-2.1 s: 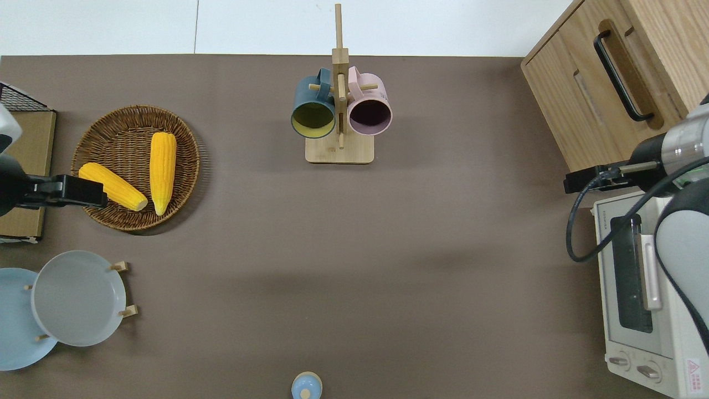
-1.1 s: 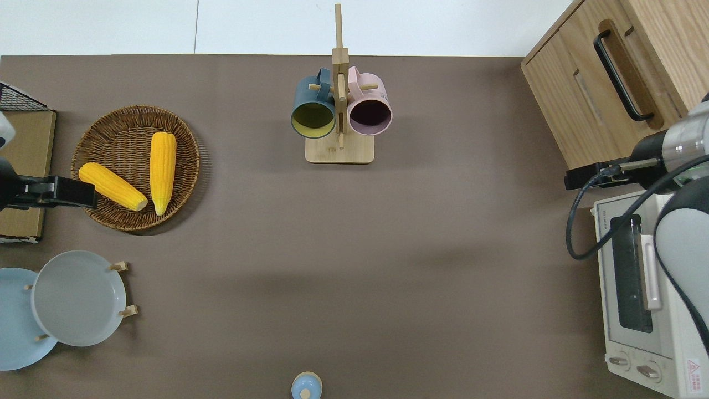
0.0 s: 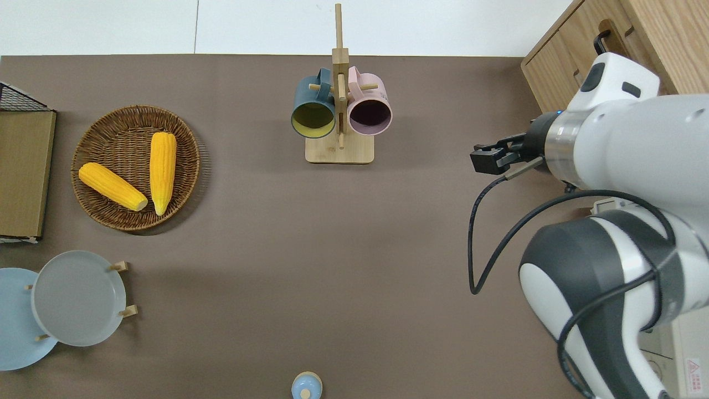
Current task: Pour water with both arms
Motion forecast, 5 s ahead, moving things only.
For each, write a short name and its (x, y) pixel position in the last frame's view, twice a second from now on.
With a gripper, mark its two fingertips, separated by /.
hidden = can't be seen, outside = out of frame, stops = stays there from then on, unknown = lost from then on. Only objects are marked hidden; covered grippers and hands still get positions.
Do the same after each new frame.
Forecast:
right gripper: (474, 149)/(476, 166) (440, 156)/(443, 175) (411, 164)/(417, 182) (401, 154)/(409, 169) (393, 142)/(405, 153) (384, 131)/(400, 139) (377, 124)/(396, 130) (374, 120)/(393, 125) stops

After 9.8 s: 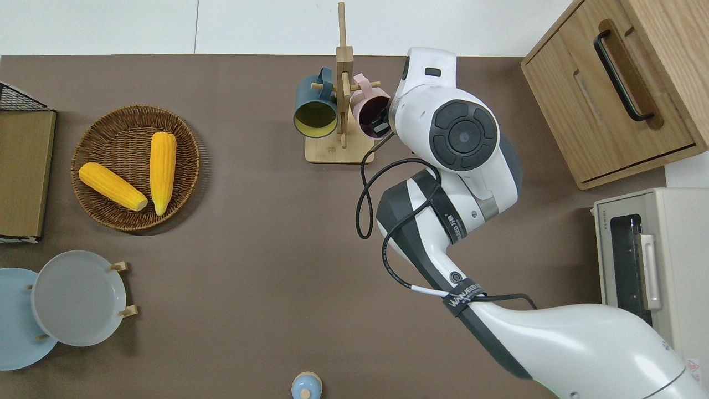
pink mug: (373, 109) (375, 109) (377, 108) (386, 103) (399, 95) (433, 98) (466, 100) (491, 129) (473, 165) (408, 194) (327, 218)
clear bottle with dark base: hidden hidden hidden hidden hidden hidden hidden hidden (2, 195) (34, 210) (89, 237)
left gripper: outside outside outside outside outside outside outside outside outside (34, 193)/(29, 226) (86, 218)/(83, 247)
right gripper: (384, 114)/(393, 116) (386, 114)/(395, 116) (388, 113)/(397, 116) (398, 108)/(406, 110) (412, 100)/(421, 102) (447, 101)/(456, 103) (481, 103)/(490, 105) (508, 131)/(517, 133) (492, 167)/(501, 170) (425, 198)/(434, 200) (342, 224)/(350, 226)

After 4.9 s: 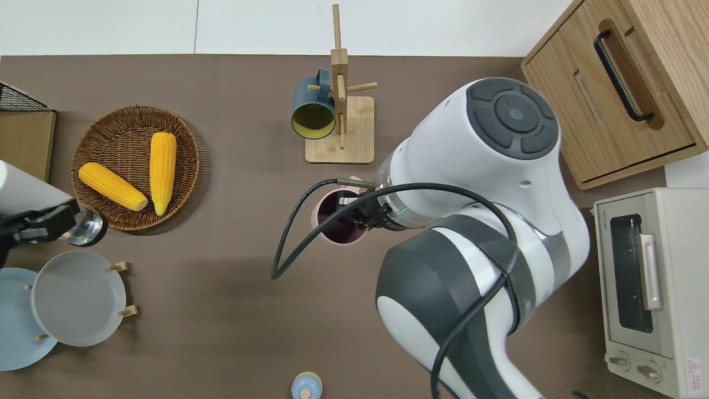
pink mug: (341, 214) (289, 230) (263, 234) (250, 238) (247, 241) (247, 242) (248, 241) (240, 238) stops
clear bottle with dark base: (79, 226) (116, 267) (127, 277) (133, 282) (135, 283) (135, 283) (135, 283) (135, 283) (143, 283) (157, 286) (176, 290)
left gripper: (75, 205)/(71, 234) (115, 251)/(115, 280) (128, 263)/(129, 291) (134, 267)/(137, 297) (136, 267)/(140, 297) (136, 267)/(141, 297) (136, 267)/(141, 297) (136, 267)/(141, 297) (145, 268)/(148, 298) (160, 270)/(162, 301) (179, 275)/(181, 306)
right gripper: (357, 219)/(366, 222) (302, 234)/(310, 236) (272, 239)/(281, 242) (257, 243)/(266, 246) (254, 246)/(263, 249) (253, 246)/(262, 250) (254, 245)/(263, 248) (244, 238)/(263, 248) (240, 231)/(259, 244) (273, 219)/(289, 233) (347, 200)/(359, 215)

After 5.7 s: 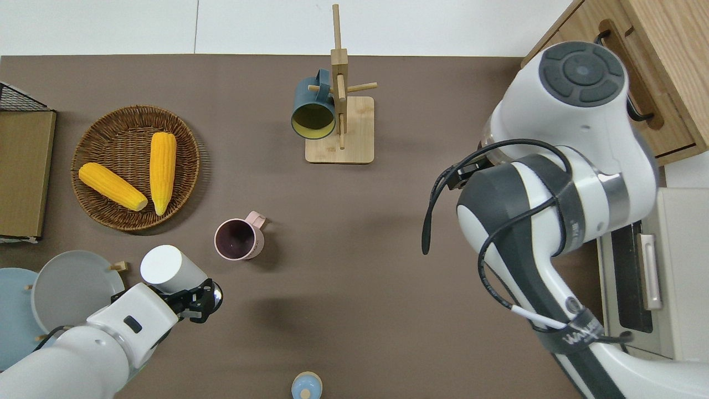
clear bottle with dark base: (204, 296) (215, 297) (225, 298) (228, 305) (227, 303) (225, 299) (223, 295) (221, 290) stops
left gripper: (208, 283)/(208, 313) (220, 282)/(222, 310) (228, 283)/(236, 308) (219, 294)/(242, 306) (217, 291)/(244, 300) (215, 288)/(245, 294) (214, 283)/(246, 288) stops
right gripper: (454, 173)/(461, 188) (507, 181)/(512, 196) (555, 187)/(559, 202) (573, 184)/(575, 200) (570, 184)/(572, 200) (565, 185)/(568, 200) stops

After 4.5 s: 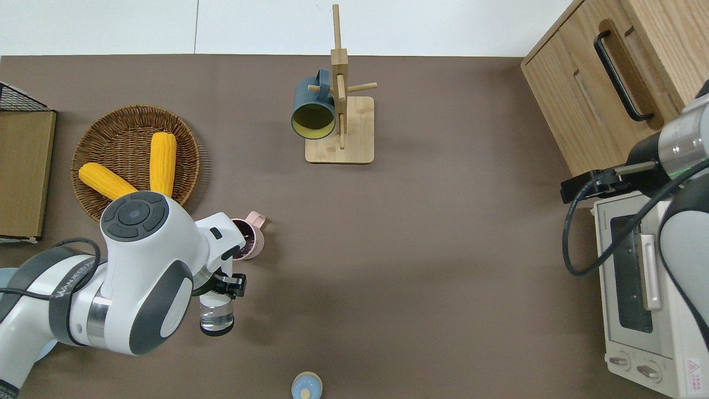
clear bottle with dark base: (218, 290) (218, 290) (218, 291) (216, 294) (218, 301) (210, 300) (178, 280) (102, 232) (16, 186) hidden hidden
left gripper: (209, 283)/(243, 287) (209, 283)/(243, 287) (209, 283)/(242, 287) (207, 283)/(241, 287) (208, 286)/(241, 291) (201, 287)/(230, 292) (171, 270)/(193, 274) (95, 216)/(102, 238) outside outside outside

